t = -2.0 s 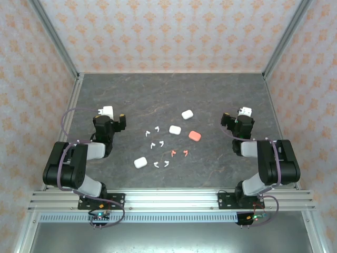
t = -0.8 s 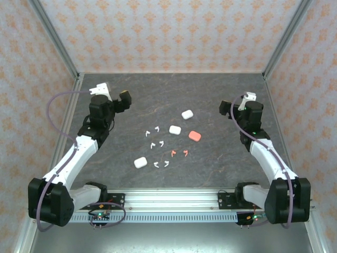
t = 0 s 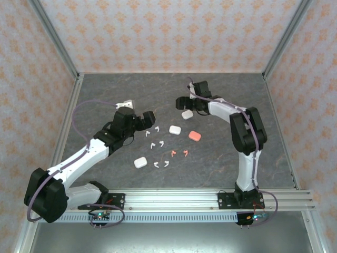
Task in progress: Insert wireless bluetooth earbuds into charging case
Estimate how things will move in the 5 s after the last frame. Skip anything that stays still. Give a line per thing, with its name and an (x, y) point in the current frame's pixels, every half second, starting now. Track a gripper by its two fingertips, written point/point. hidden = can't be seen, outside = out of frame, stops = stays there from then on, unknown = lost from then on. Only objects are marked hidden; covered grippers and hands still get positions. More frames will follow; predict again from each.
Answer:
white charging case: (187, 114) (187, 115) hidden hidden hidden hidden (184, 109) (180, 111) (178, 116) (176, 118) (173, 116)
robot's left gripper: (134, 118)/(151, 114) (132, 118)/(149, 114) (131, 119)/(149, 115) (130, 119)/(148, 115) (128, 119)/(146, 115) (128, 119)/(146, 115) (138, 108)/(152, 106) (159, 113)/(169, 113) (169, 115)/(176, 116) (173, 116)/(176, 116) (172, 116)/(174, 116)
robot's right gripper: (176, 105)/(188, 102) (174, 110)/(185, 106) (177, 119)/(187, 114) (177, 123)/(186, 117) (178, 125)/(183, 120) (180, 122)/(185, 117) (184, 114)/(189, 108) (178, 119)/(182, 112) (176, 122)/(178, 115) (175, 124)/(178, 116) (173, 128)/(179, 113)

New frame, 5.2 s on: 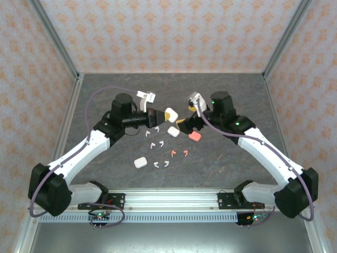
white charging case: (171, 115) (169, 112) (167, 110) (168, 111) (164, 115) (160, 121) (160, 125) stops
white earbud: (147, 133) (147, 133) (147, 133) (147, 133) hidden hidden hidden hidden hidden hidden (170, 111)
robot's left gripper: (167, 114)/(169, 115) (165, 111)/(166, 112) (164, 110)/(165, 111) (165, 112)/(166, 113) (160, 116)/(162, 118) (155, 123)/(156, 126) (155, 127)/(156, 130) stops
robot's right gripper: (177, 124)/(186, 108) (177, 117)/(186, 106) (175, 113)/(184, 103) (173, 107)/(182, 97) (180, 104)/(191, 96) (170, 118)/(177, 116) (146, 124)/(150, 121) (140, 131)/(144, 128) (142, 134)/(146, 131) (145, 134)/(147, 132) (159, 119)/(161, 118)

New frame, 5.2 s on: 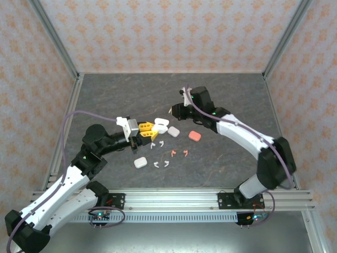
white charging case: (161, 126) (165, 123) (166, 122) (165, 121) (165, 120) (165, 120) (164, 119) (164, 119) (162, 120) (161, 120) (159, 120)
white earbud: (170, 111) (177, 109) (174, 113) (167, 119) (165, 120) hidden hidden hidden (160, 120) (158, 120) (156, 120)
robot's left gripper: (155, 127)/(156, 130) (160, 123)/(161, 126) (162, 123)/(163, 125) (162, 122)/(163, 124) (162, 122)/(163, 124) (162, 122)/(163, 124) (162, 122)/(163, 124) (161, 121)/(162, 124) (158, 121)/(159, 124) (155, 121)/(156, 124) (154, 121)/(155, 124)
robot's right gripper: (170, 110)/(172, 109) (184, 107)/(186, 105) (174, 115)/(176, 112) (167, 120)/(169, 117) (166, 119)/(168, 117) (164, 121)/(166, 118) (162, 124)/(165, 118) (168, 112)/(174, 101) (178, 106)/(186, 103) (157, 122)/(163, 120) (148, 126)/(153, 123)

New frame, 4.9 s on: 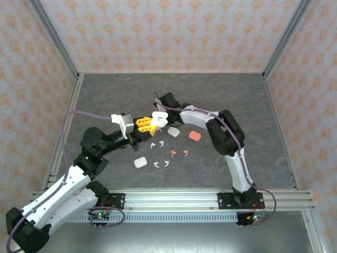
white charging case: (159, 120) (159, 120) (159, 120) (159, 120) (160, 120) (161, 119) (165, 119) (169, 119) (172, 120) stops
white earbud: (156, 120) (156, 120) (156, 120) (157, 120) (157, 120) (159, 120) (162, 120) (166, 120) (169, 120) stops
white earbud: (160, 129) (160, 130) (159, 132) hidden hidden hidden hidden hidden (178, 114) (177, 116) (177, 119)
robot's left gripper: (154, 121)/(155, 124) (154, 121)/(155, 124) (154, 121)/(155, 124) (154, 121)/(155, 124) (155, 121)/(156, 124) (155, 121)/(157, 124) (162, 121)/(163, 124) (167, 122)/(168, 124) stops
robot's right gripper: (149, 125)/(154, 122) (149, 127)/(153, 125) (152, 131)/(156, 128) (155, 131)/(158, 129) (160, 131)/(161, 130) (178, 114)/(180, 112) (192, 106)/(194, 104) (181, 114)/(183, 111) (178, 115)/(179, 112) (177, 118)/(178, 115) (178, 120)/(180, 117)

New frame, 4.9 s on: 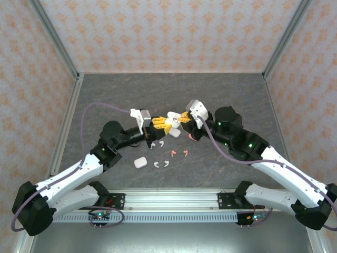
white charging case: (173, 120) (173, 120) (173, 120) (173, 120) (173, 120) (173, 119) (173, 119) (173, 119) (173, 121) (168, 112) (160, 110)
robot's left gripper: (169, 121)/(170, 123) (169, 121)/(170, 124) (169, 122)/(170, 124) (169, 122)/(170, 124) (169, 121)/(170, 124) (169, 121)/(170, 123) (169, 121)/(170, 123) (169, 120)/(170, 122) (169, 120)/(170, 123) (166, 114)/(168, 115) (157, 108)/(159, 108)
robot's right gripper: (178, 119)/(180, 116) (177, 121)/(179, 118) (176, 122)/(178, 118) (176, 124)/(178, 119) (175, 125)/(180, 114) (181, 116)/(191, 99) (175, 123)/(179, 108) (174, 129)/(175, 115) (176, 130)/(179, 115) (192, 111)/(208, 99) (196, 114)/(214, 103)

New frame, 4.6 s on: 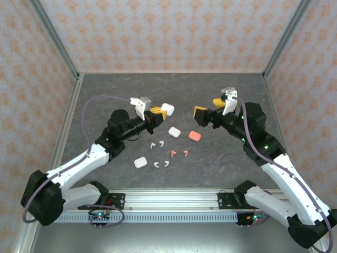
white charging case: (167, 110) (158, 110) (161, 115) stops
white charging case: (174, 132) (174, 132) (174, 132) (174, 132) (174, 132) (174, 132) (174, 133) (174, 133) (175, 126) (176, 118) (177, 111)
robot's left gripper: (164, 109)/(165, 110) (157, 109)/(159, 109) (159, 114)/(161, 114) (153, 116)/(161, 114) (137, 108)/(148, 107) (116, 115)/(134, 113) (117, 119)/(134, 116) (117, 119)/(134, 117) (117, 119)/(134, 117) (121, 114)/(137, 113) (137, 101)/(148, 104)
robot's right gripper: (194, 110)/(211, 99) (196, 114)/(214, 104) (197, 115)/(216, 106) (191, 117)/(209, 110) (176, 127)/(191, 118) (170, 133)/(182, 124) (167, 135)/(177, 127) (169, 137)/(177, 131) (171, 139)/(178, 133) (174, 136)/(179, 132) (176, 118)/(180, 111)

